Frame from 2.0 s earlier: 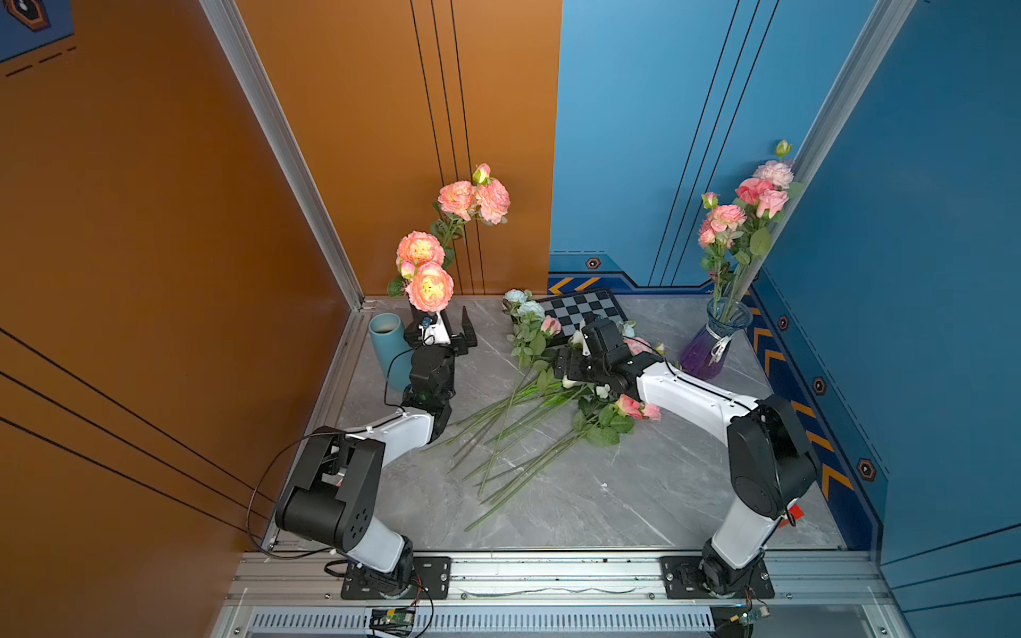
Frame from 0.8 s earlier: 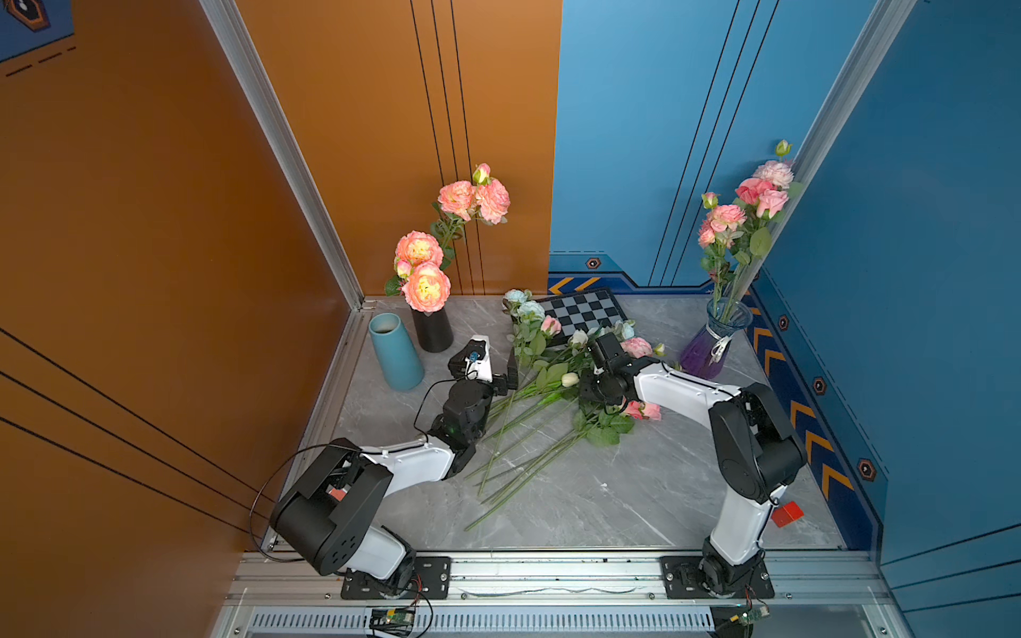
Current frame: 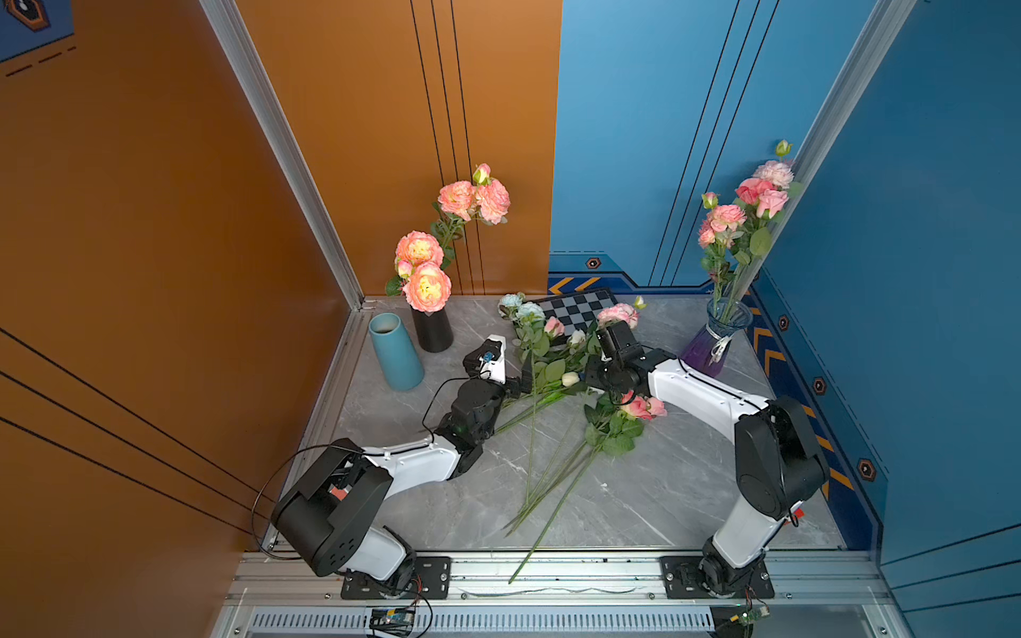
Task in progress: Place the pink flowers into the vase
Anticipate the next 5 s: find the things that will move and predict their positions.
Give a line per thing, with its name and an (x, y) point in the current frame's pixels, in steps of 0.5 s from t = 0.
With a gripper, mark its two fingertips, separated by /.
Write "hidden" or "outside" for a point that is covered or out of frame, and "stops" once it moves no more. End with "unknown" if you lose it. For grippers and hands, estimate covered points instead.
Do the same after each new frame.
light pink peony stem: (581, 357) (590, 325) (598, 296) (601, 271) (605, 246) (591, 223) (608, 228) (616, 235) (613, 230) (606, 224) (574, 219)
robot's left gripper: (490, 344)/(531, 353) (520, 336)/(557, 354) (549, 345)/(579, 368) (558, 351)/(576, 364) (560, 357)/(561, 358) (539, 340)/(541, 341) (531, 339)/(533, 340) (533, 344)/(535, 345) (527, 343)/(534, 347) (485, 328)/(525, 348) (451, 344)/(492, 351)
robot's right gripper: (589, 376)/(593, 377) (595, 340)/(598, 341) (597, 304)/(601, 305) (596, 274)/(599, 275) (590, 270)/(594, 271) (589, 268)/(606, 273) (583, 264)/(609, 272) (577, 265)/(593, 270) (580, 261)/(582, 262) (570, 243)/(572, 244) (525, 235)/(528, 235)

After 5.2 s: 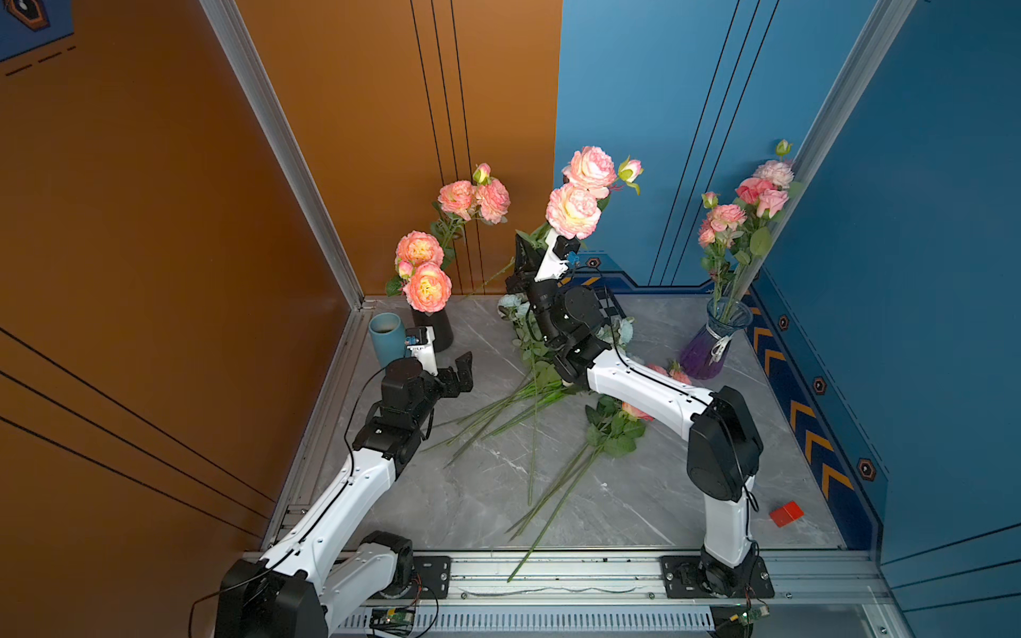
light pink peony stem: (562, 217) (571, 214) (563, 223) (546, 226) (530, 228) (519, 228) (514, 229) stops
salmon pink peony stem: (464, 217) (464, 217) (464, 217) (462, 221) (457, 223) (452, 217) (448, 213) stops
robot's right gripper: (518, 234)/(521, 234) (522, 216)/(525, 216) (518, 230)/(520, 231) (505, 228)/(508, 228) (487, 238)/(490, 238) (475, 237)/(477, 236) (471, 240)/(473, 239) (468, 235)/(470, 234) (464, 234)/(466, 234) stops

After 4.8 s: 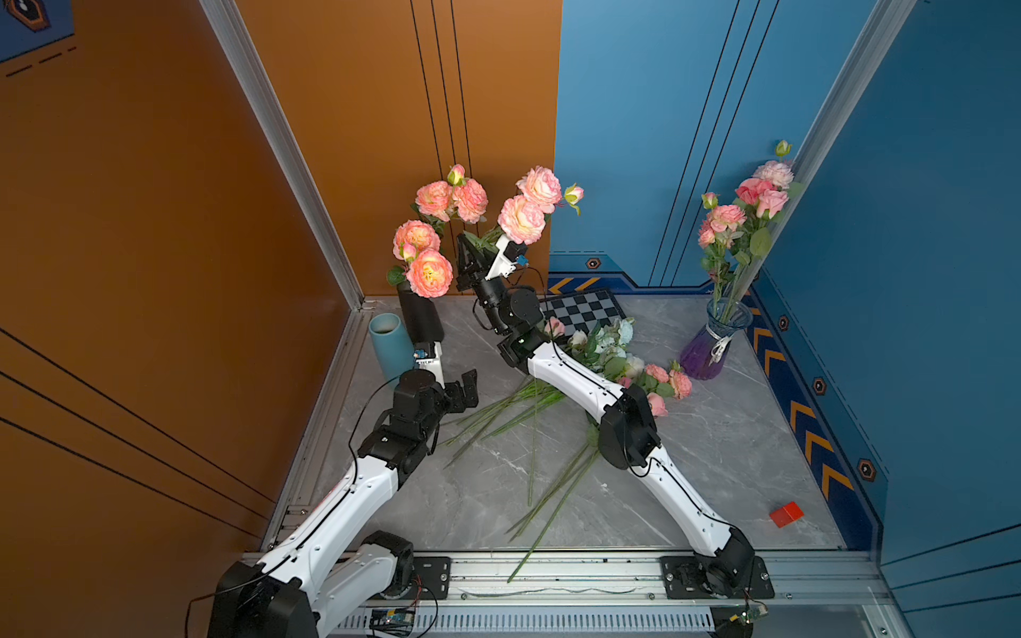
peach peony stem with yellow centres: (420, 263) (421, 266) (426, 265) (422, 267) (432, 275) (444, 264) (430, 272) (440, 260) (432, 266) (445, 266) (424, 263)
robot's left gripper: (436, 375)/(476, 373) (440, 375)/(480, 374) (443, 375)/(483, 376) (447, 355)/(487, 353) (446, 329)/(488, 333) (450, 312)/(491, 319) (449, 290)/(487, 295) (436, 288)/(473, 292) (436, 290)/(470, 296) (435, 289)/(465, 296) (429, 289)/(459, 296)

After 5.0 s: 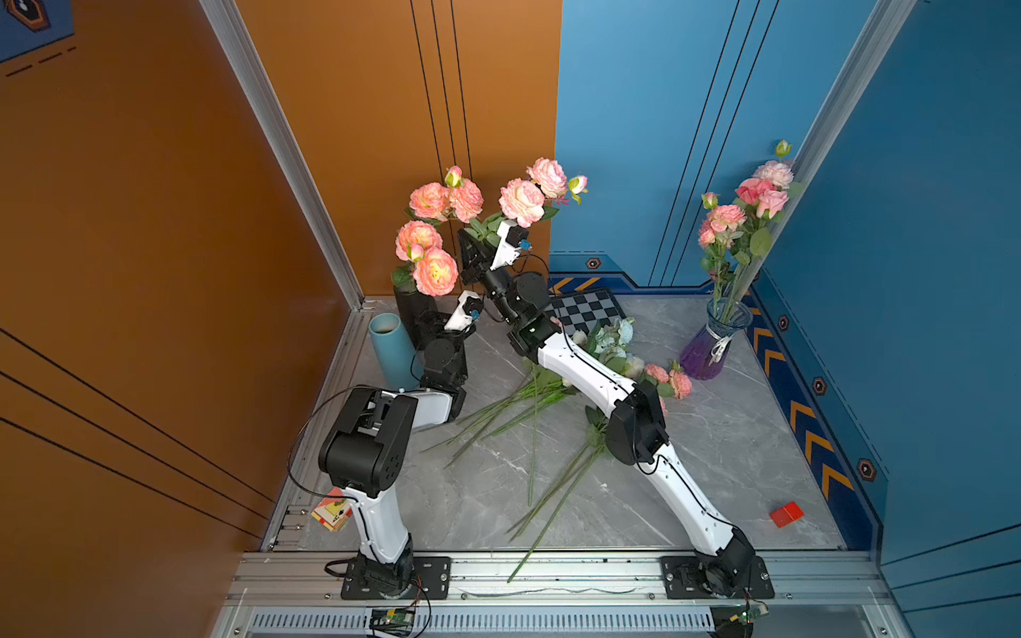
light pink peony stem: (507, 214) (509, 212) (512, 209) (511, 208) (509, 207) (508, 209) (506, 211) (500, 209) (493, 204) (475, 199) (463, 195)
robot's left gripper: (429, 289)/(459, 296) (427, 288)/(456, 295) (420, 276)/(448, 281) (426, 269)/(446, 272) (425, 263)/(439, 264) (432, 264)/(435, 264) (430, 264)/(433, 264) (427, 261)/(429, 261) (425, 266)/(428, 266) (419, 268)/(421, 267) (413, 269)/(415, 268)
robot's right gripper: (459, 231)/(463, 230) (461, 229)/(465, 228) (463, 223)/(467, 223) (462, 224)/(465, 224) (459, 226)/(462, 225) (457, 227)/(461, 226) (454, 229)/(462, 227) (455, 230)/(477, 224) (465, 229)/(492, 220) (483, 242)/(509, 234) (490, 257)/(514, 250)

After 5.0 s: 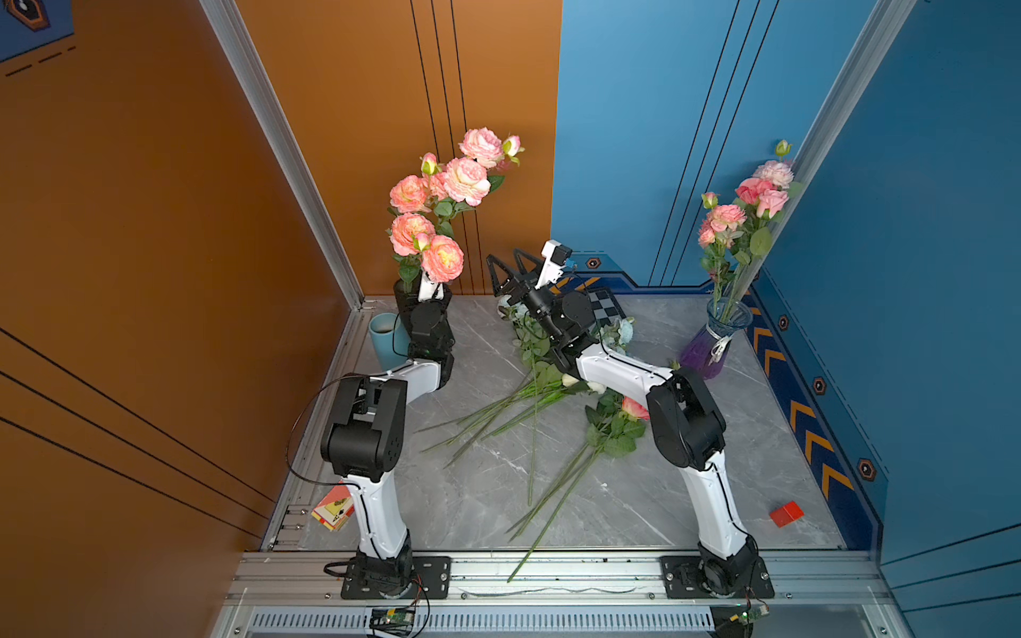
peach peony stem with yellow centres: (424, 254) (412, 254) (432, 258) (439, 257) (445, 254) (450, 250) stops
salmon pink peony stem: (423, 207) (412, 204) (418, 203) (420, 203) (447, 196) stops
robot's left gripper: (413, 269)/(415, 268) (408, 270)/(411, 270) (412, 275)/(414, 275) (414, 276)/(417, 276) (416, 278)/(424, 277) (418, 278)/(431, 277) (422, 281)/(445, 280) (443, 295)/(483, 300) (489, 326)/(529, 339) (507, 356)/(547, 372) (506, 358)/(546, 374)
robot's right gripper: (490, 257)/(514, 250) (491, 257)/(515, 251) (491, 261)/(515, 254) (492, 263)/(515, 257) (492, 263)/(515, 257) (491, 261)/(515, 254) (489, 263)/(513, 258) (526, 261)/(557, 263) (575, 327)/(613, 333) (601, 405)/(640, 412) (592, 438)/(625, 444)

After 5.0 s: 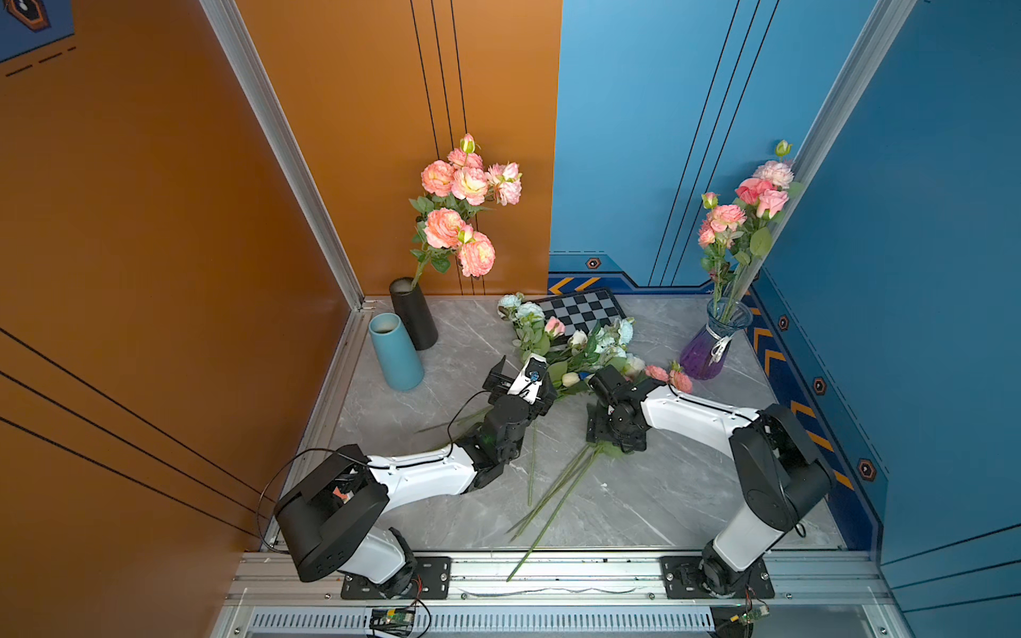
single deep pink rose: (594, 447) (595, 434) (608, 378) (604, 382) (600, 386) (597, 389) (598, 378) (594, 337) (577, 302) (576, 286) (587, 288)
spray of small pink roses: (617, 431) (616, 418) (617, 367) (620, 374) (623, 381) (627, 386) (633, 389) (633, 399) stops
robot's left gripper: (506, 358)/(546, 374) (504, 356)/(545, 372) (505, 356)/(546, 372) (505, 356)/(546, 372) (505, 356)/(546, 373) (498, 358)/(540, 373) (492, 364)/(534, 377) (516, 368)/(554, 386) (542, 348)/(572, 367) (552, 356)/(566, 365) (553, 356)/(555, 357)
robot's right gripper: (592, 438)/(625, 444) (599, 421)/(606, 423) (608, 359)/(614, 361) (599, 356)/(615, 358) (606, 367)/(630, 369) (589, 397)/(603, 397) (596, 392)/(597, 392) (589, 338)/(590, 338) (564, 307)/(565, 307) (560, 299)/(562, 299) (555, 298)/(568, 300)

